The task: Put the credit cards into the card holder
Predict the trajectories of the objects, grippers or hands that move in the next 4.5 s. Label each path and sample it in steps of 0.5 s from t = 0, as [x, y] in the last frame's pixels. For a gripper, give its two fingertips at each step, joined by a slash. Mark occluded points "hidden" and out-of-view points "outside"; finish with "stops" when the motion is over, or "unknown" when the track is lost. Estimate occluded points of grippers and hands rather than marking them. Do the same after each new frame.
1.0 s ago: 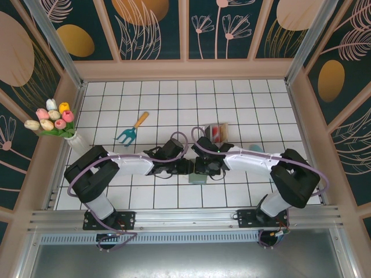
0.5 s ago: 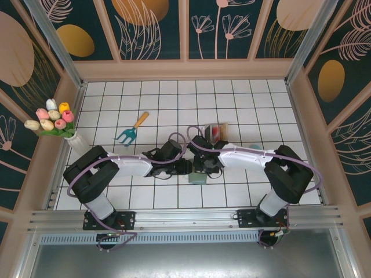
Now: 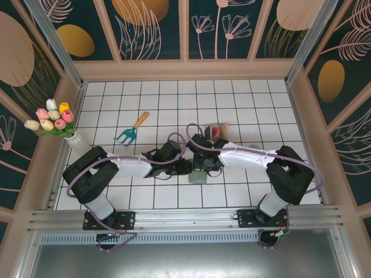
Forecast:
robot's left gripper: [187, 170]/[191, 169] [187, 170]/[191, 169] [187, 170]/[191, 169] [185, 170]/[189, 170] [183, 169]/[188, 169] [181, 165]/[187, 164] [169, 154]/[178, 153] [99, 146]/[119, 135] [94, 139]/[115, 133] [93, 131]/[114, 125]
robot's right gripper: [202, 166]/[202, 166] [198, 166]/[199, 166] [199, 168]/[199, 168] [196, 169]/[196, 169] [194, 162]/[198, 163] [210, 151]/[216, 153] [223, 149]/[233, 152] [264, 133]/[280, 140] [250, 126]/[266, 128] [251, 126]/[270, 129]

